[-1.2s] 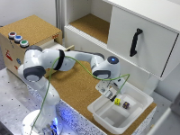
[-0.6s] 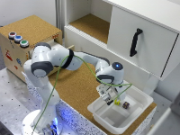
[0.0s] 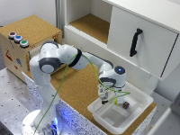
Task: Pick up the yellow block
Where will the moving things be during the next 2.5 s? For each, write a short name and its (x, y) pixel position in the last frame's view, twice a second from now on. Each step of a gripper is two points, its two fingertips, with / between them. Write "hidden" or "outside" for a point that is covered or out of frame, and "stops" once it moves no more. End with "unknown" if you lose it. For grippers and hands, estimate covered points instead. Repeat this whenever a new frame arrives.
gripper: (119, 101)/(117, 91) (118, 102)/(119, 92) (116, 104)/(118, 94) (117, 103)/(118, 95) (117, 101)/(118, 98) (118, 92)/(117, 88)

